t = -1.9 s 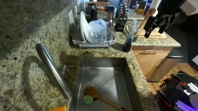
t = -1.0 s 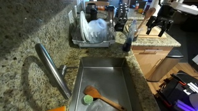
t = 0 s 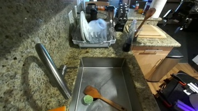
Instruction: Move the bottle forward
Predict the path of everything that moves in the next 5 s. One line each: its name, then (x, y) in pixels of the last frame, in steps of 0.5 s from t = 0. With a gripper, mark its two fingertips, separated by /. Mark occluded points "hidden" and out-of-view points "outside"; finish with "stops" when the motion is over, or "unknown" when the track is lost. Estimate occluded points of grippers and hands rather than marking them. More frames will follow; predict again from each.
gripper: (175, 33)/(164, 27) (168, 31)/(157, 23) (160, 35)/(150, 28) (151, 32)/(143, 26) (147, 30)/(140, 26) (141, 29)/(136, 25) (139, 30)/(133, 28) (138, 32)/(131, 29) (137, 31)/(131, 28) (135, 28)/(131, 24) (135, 28)/(131, 25)

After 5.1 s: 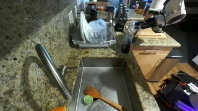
clear dish soap bottle with dark blue liquid: (128, 38) (128, 38) (128, 38) (128, 38) (128, 38) (129, 39) (129, 39) (129, 39) (128, 39) (124, 40) (119, 42)
gripper: (135, 28)/(131, 25) (138, 30)/(133, 27) (138, 28)/(132, 26) (139, 26)/(132, 24) (138, 28)/(131, 25) (138, 28)/(131, 25) (135, 29)/(130, 27) (132, 25)/(130, 23) (132, 25)/(129, 24) (127, 29)/(124, 27) (123, 28)/(119, 26)

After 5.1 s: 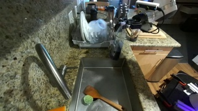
clear dish soap bottle with dark blue liquid: (118, 43) (107, 47) (96, 52) (91, 47) (88, 48) (78, 44) (76, 46) (74, 49) (72, 51) (71, 50) (71, 50)
gripper: (122, 28)/(119, 25) (120, 33)/(116, 31) (100, 40)/(95, 37) (90, 33)/(87, 29) (84, 34)/(82, 31) (73, 29)/(72, 26) (73, 36)/(72, 33) (65, 34)/(65, 31) (66, 38)/(66, 35) (64, 36)/(63, 33) (62, 36)/(62, 33)

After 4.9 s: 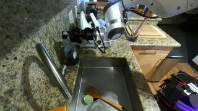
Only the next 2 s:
gripper: (62, 37)/(62, 33) (62, 34)/(63, 31) (62, 34)/(64, 30) (63, 35)/(65, 30) (65, 37)/(68, 31)

